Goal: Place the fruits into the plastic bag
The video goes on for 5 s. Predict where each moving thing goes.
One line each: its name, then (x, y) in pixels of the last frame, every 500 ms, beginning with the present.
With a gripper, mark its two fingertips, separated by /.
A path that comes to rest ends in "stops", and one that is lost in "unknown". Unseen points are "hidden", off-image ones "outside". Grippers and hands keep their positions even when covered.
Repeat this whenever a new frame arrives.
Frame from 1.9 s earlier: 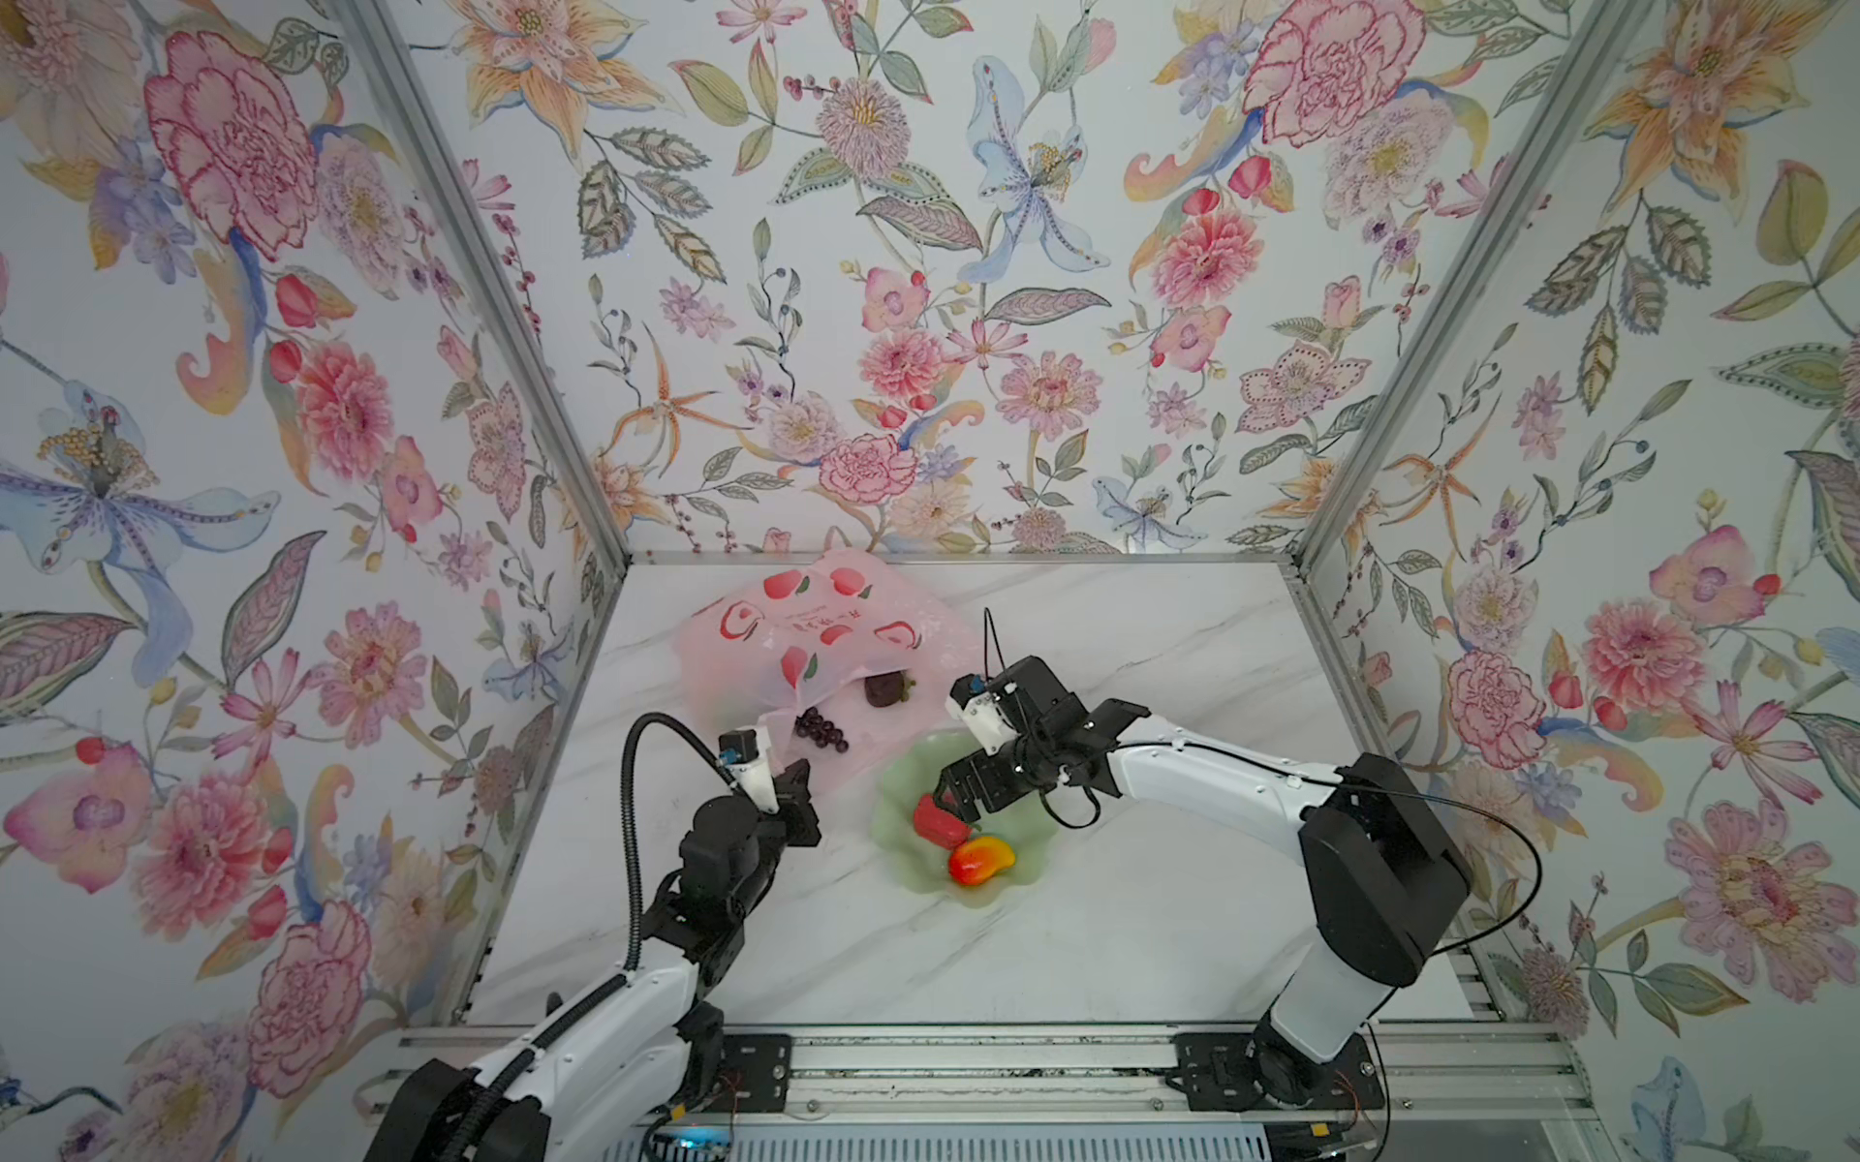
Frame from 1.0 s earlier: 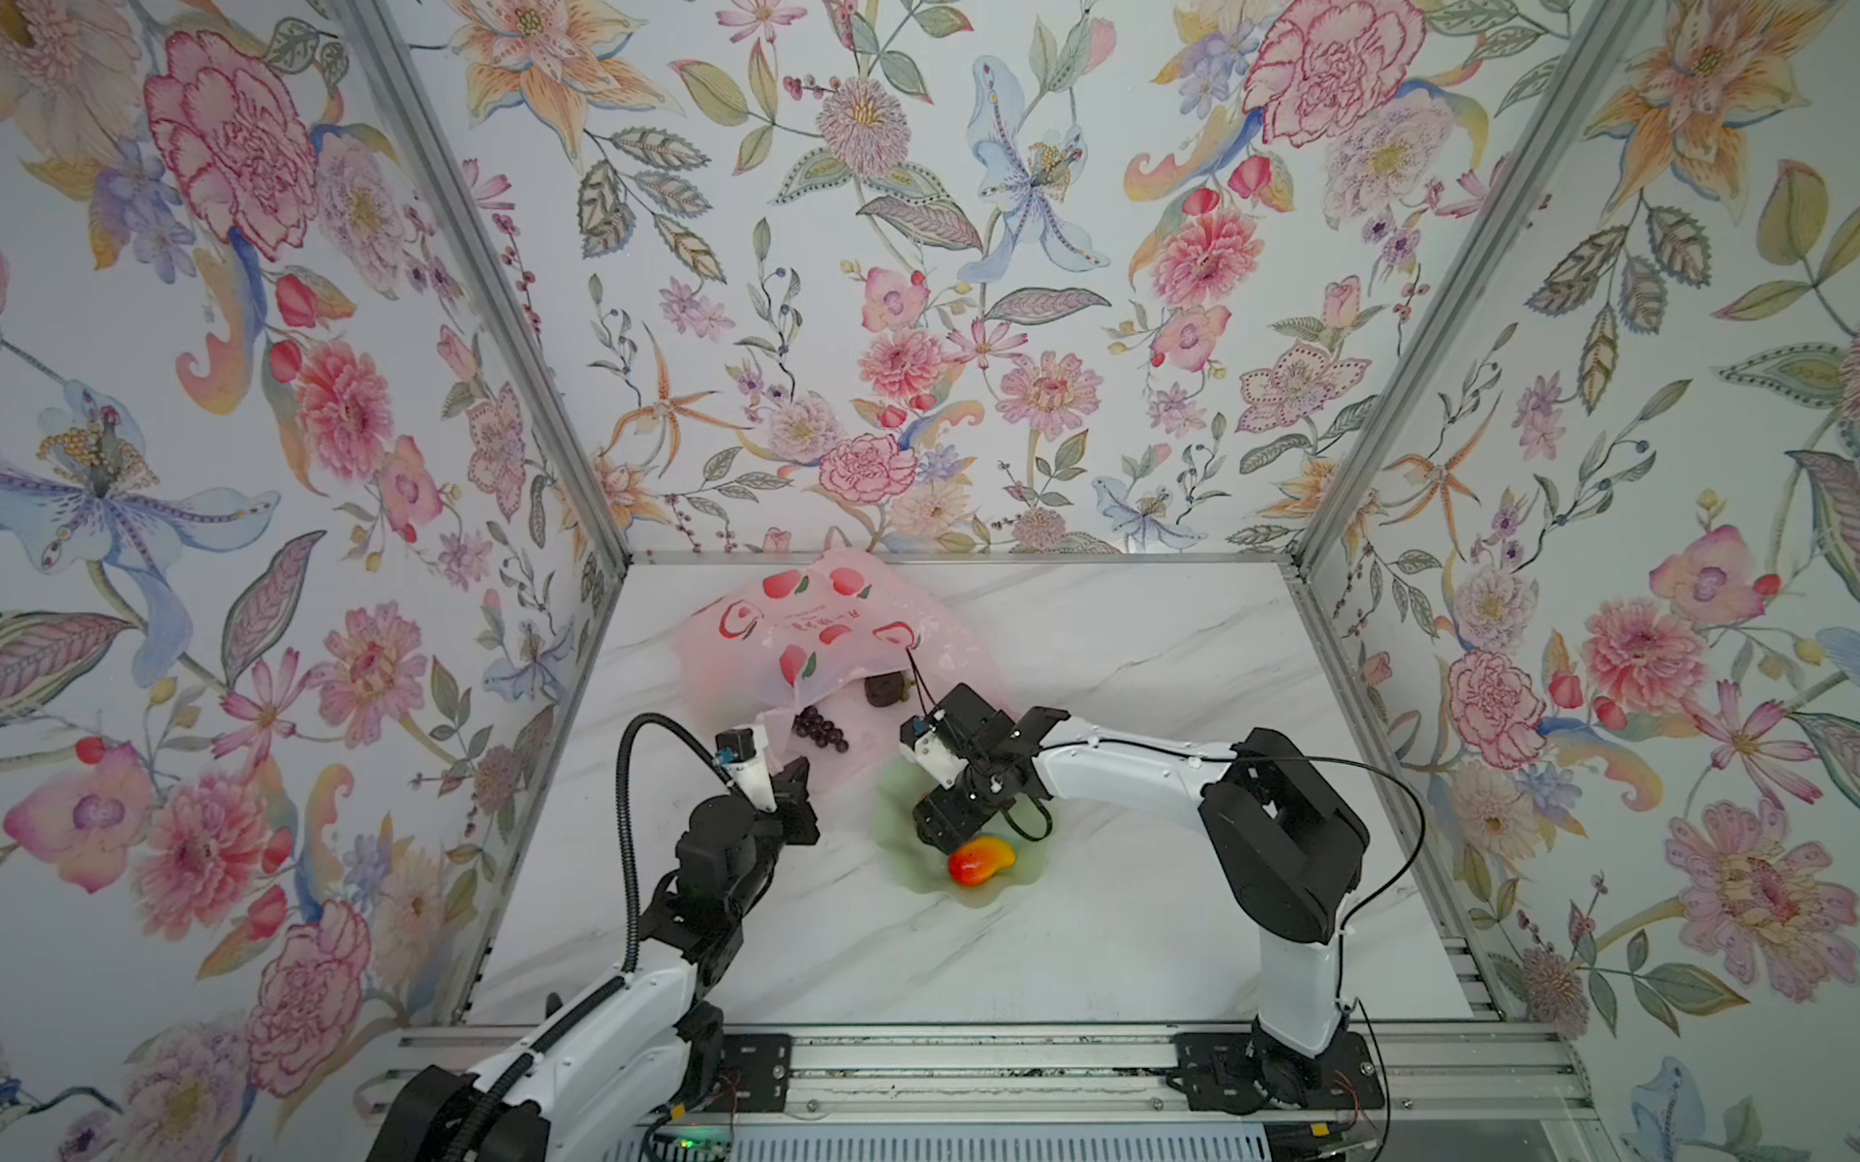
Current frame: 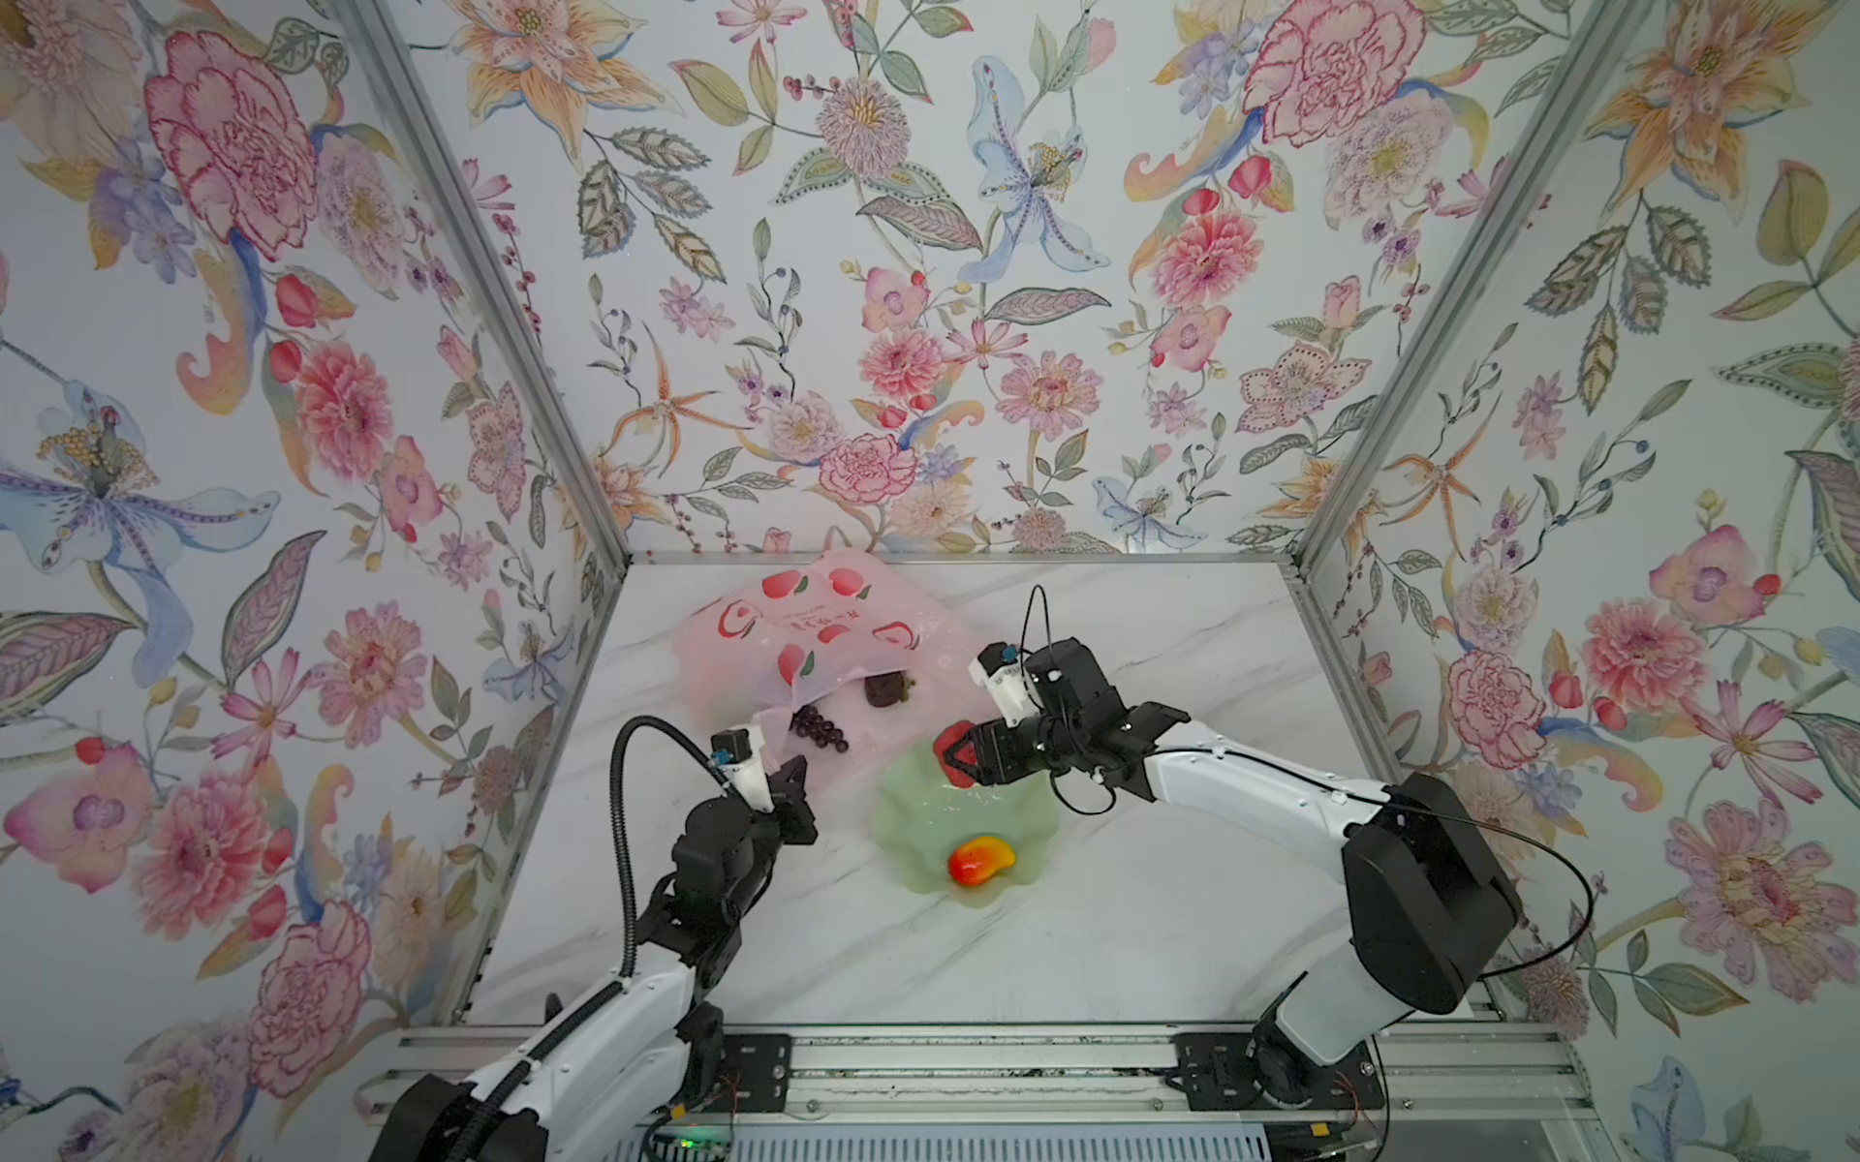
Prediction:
red fruit: (959, 752) (897, 721) (846, 707) (822, 688) hidden hidden hidden hidden hidden hidden hidden
robot's right gripper: (946, 758)/(975, 748) (898, 696)/(916, 708) (819, 703)/(837, 716) (796, 659)/(812, 676) (782, 600)/(798, 625) (801, 640)/(818, 665) (810, 682)/(831, 699) (873, 791)/(911, 773) (957, 827)/(998, 791) (956, 845)/(993, 803) (962, 855)/(1002, 816)

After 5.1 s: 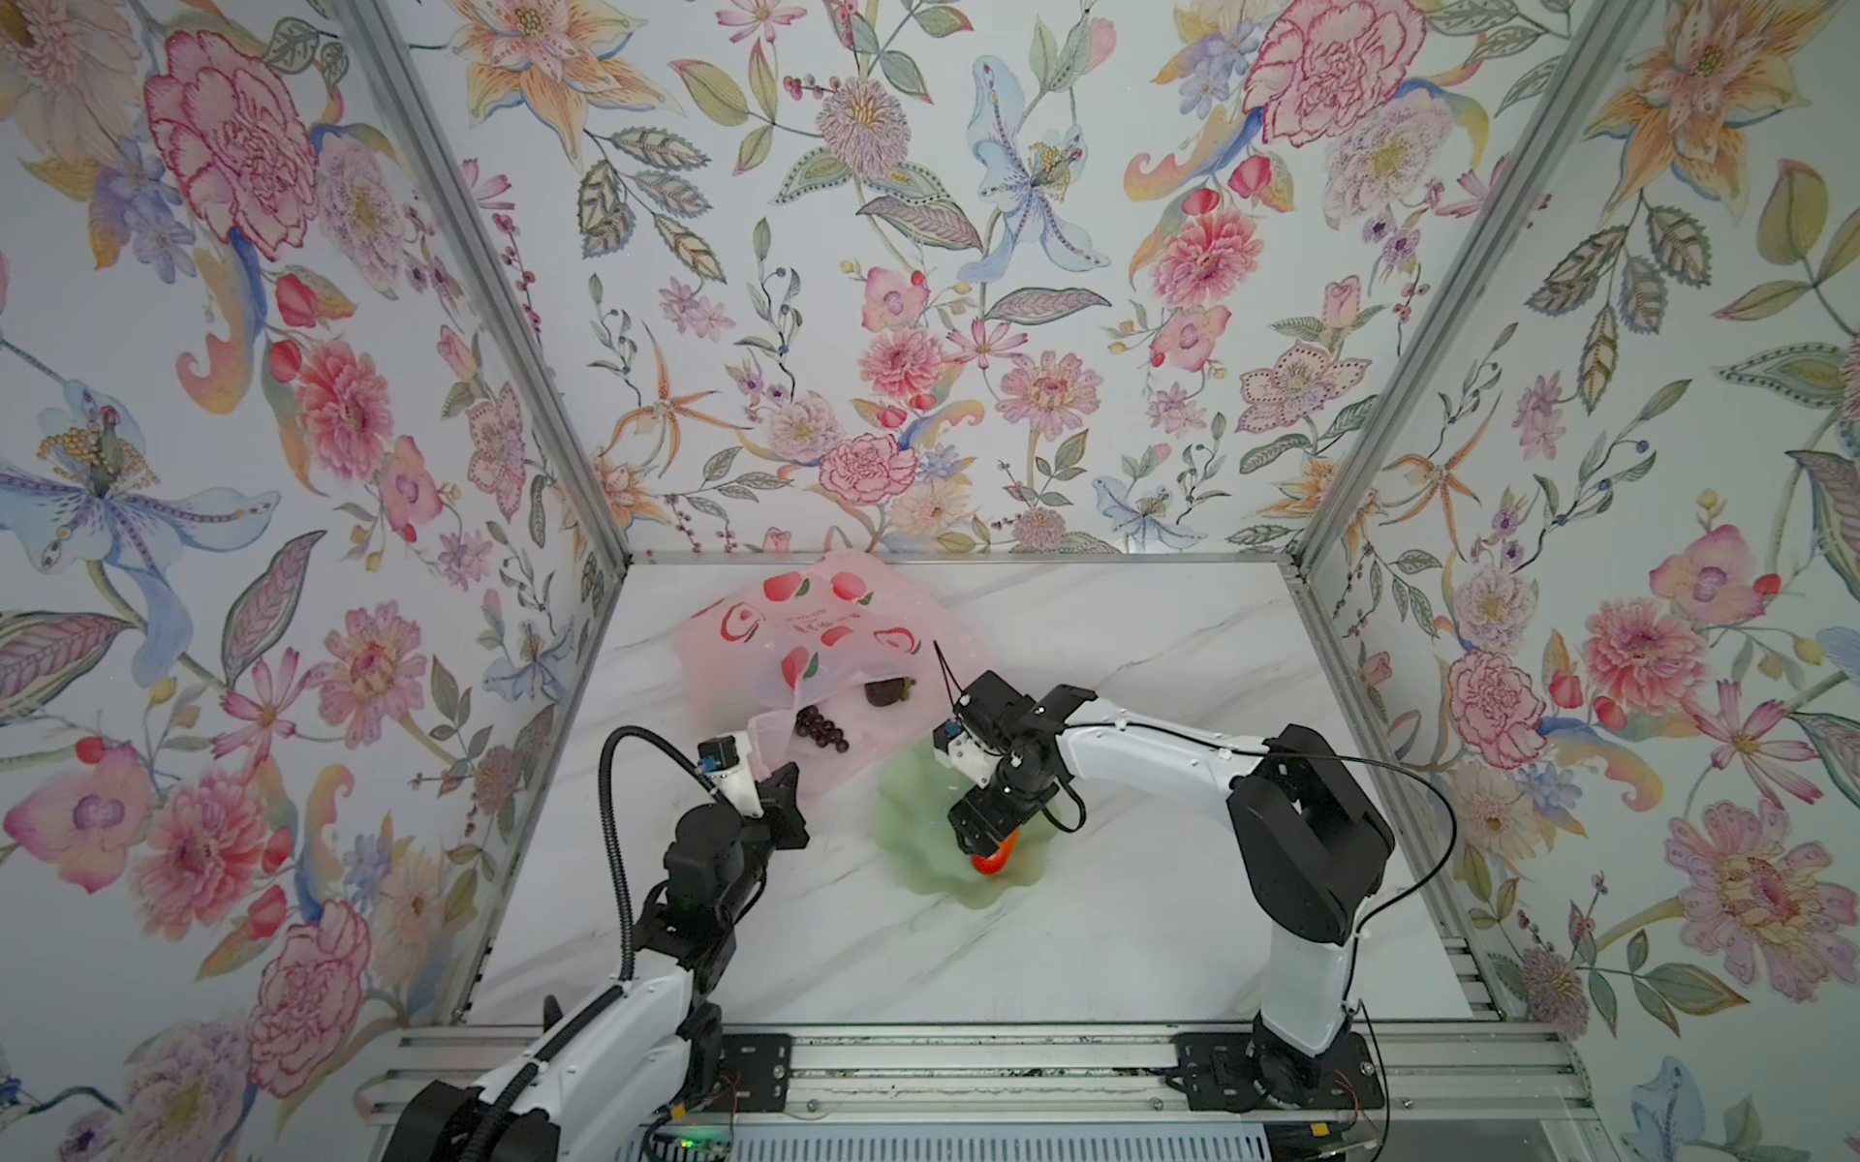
red-yellow mango: (991, 848) hidden hidden hidden hidden (854, 723) hidden (844, 686) (852, 708) stops
robot's right gripper: (962, 850)/(1007, 811) (962, 860)/(1010, 815) (977, 867)/(1016, 823) (957, 837)/(995, 802) (899, 738)/(934, 741) (807, 710)/(842, 715) (801, 622)/(850, 634) (816, 636)/(866, 648) (808, 692)/(861, 691) (833, 731)/(885, 720) (950, 720)/(1003, 691)

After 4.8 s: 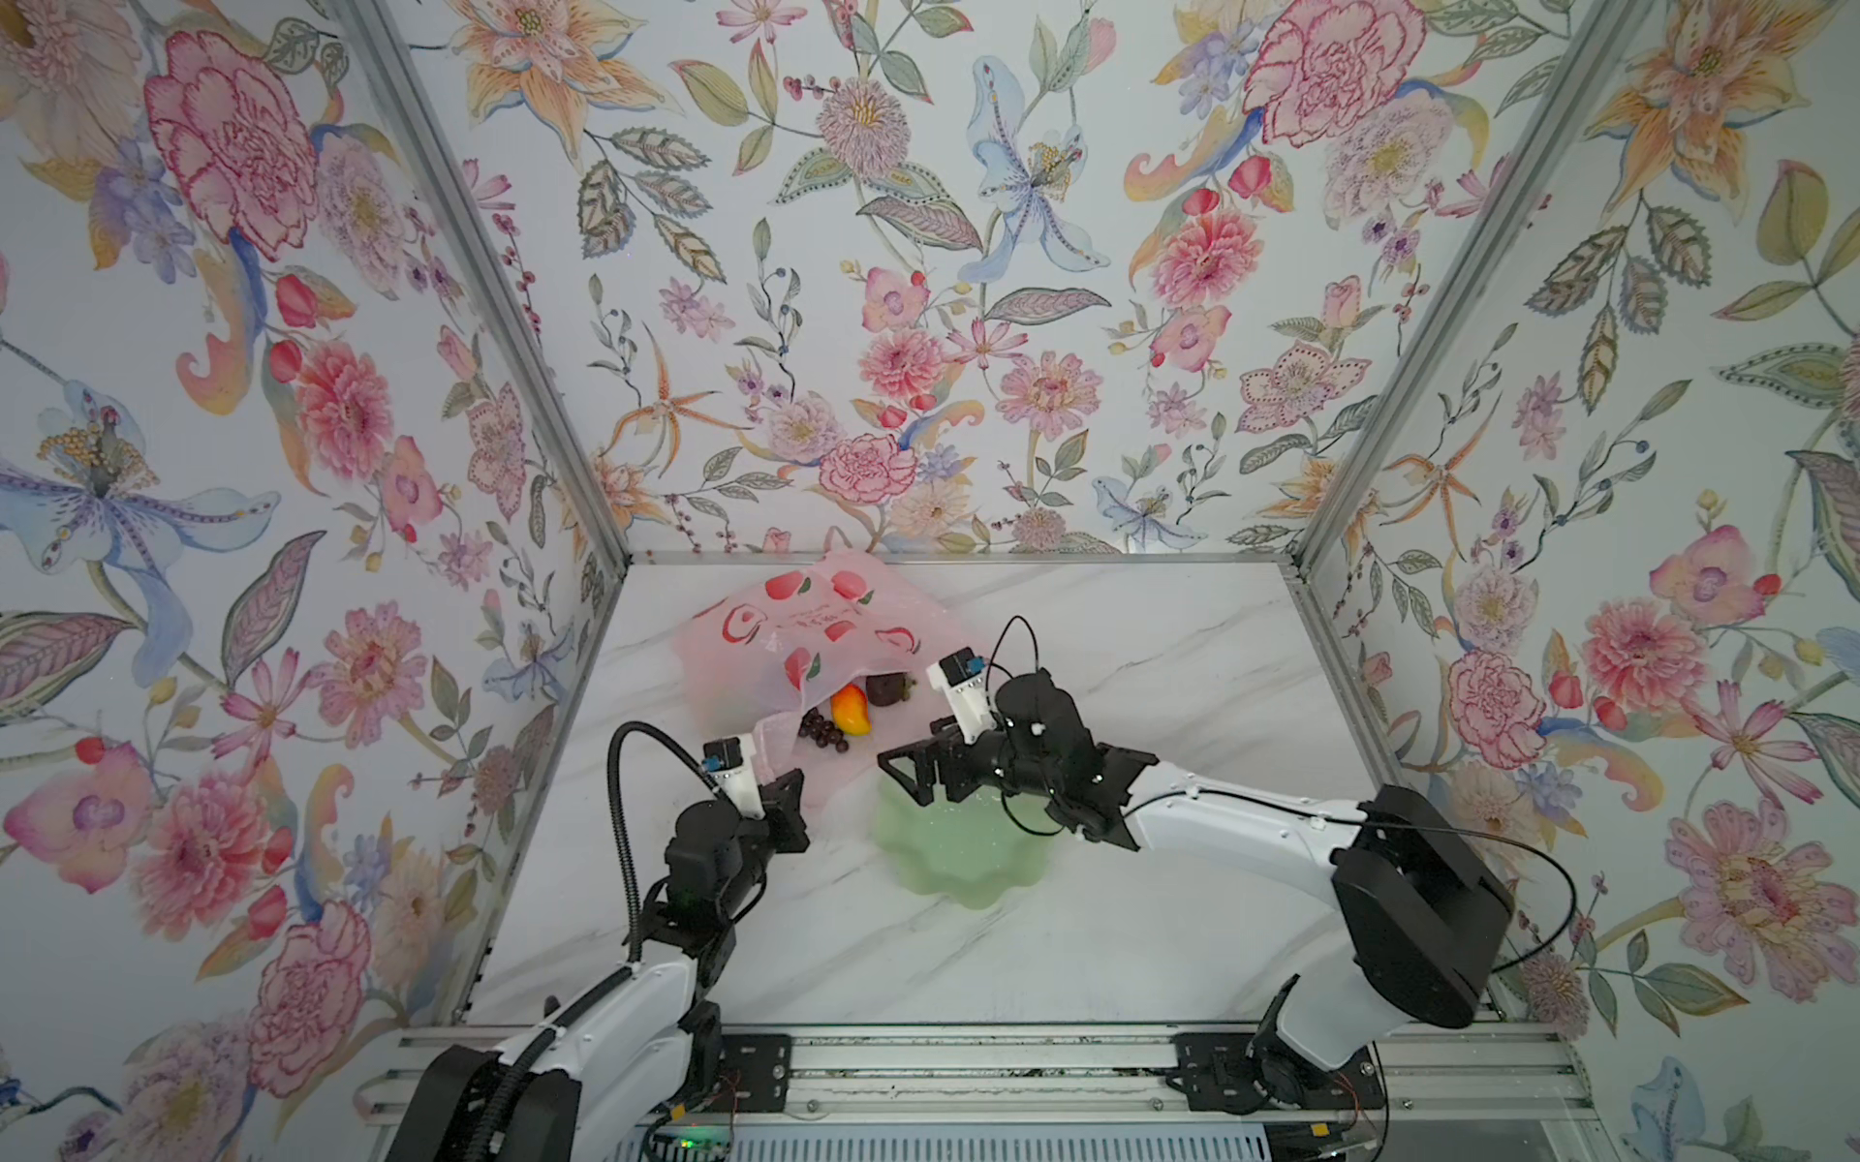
pink plastic bag: (831, 662) (831, 662) (832, 662) (837, 660) (843, 619) (882, 588) (893, 604) (896, 618) stops
red fruit: hidden hidden hidden hidden hidden (982, 657) (967, 684) (956, 703) stops
red-yellow mango: (852, 709) (852, 709) (852, 710) (852, 717) hidden (947, 662) (936, 681) (927, 694) stops
dark purple grapes: (820, 729) (820, 729) (820, 730) (825, 735) hidden (889, 677) (883, 694) stops
dark brown fruit: (886, 688) (886, 688) (886, 688) (886, 694) (866, 633) hidden hidden hidden hidden hidden hidden
robot's left gripper: (799, 774)/(800, 774) (799, 773)/(800, 773) (799, 773)/(800, 773) (799, 773)/(800, 773) (770, 626)/(771, 626) (734, 466)/(736, 465) (791, 488)/(822, 476) (700, 506)/(785, 493) (634, 667)/(723, 644) (628, 737)/(711, 710) (631, 750)/(710, 729)
robot's right gripper: (880, 758)/(929, 729) (992, 714)/(1043, 690) (980, 714)/(1019, 698) (998, 713)/(1012, 709) (979, 575)/(980, 574) (998, 409)/(999, 409) (1067, 487)/(1088, 487) (1102, 485)/(1154, 484) (1191, 642)/(1257, 645) (1179, 725)/(1247, 725) (1180, 722)/(1251, 716)

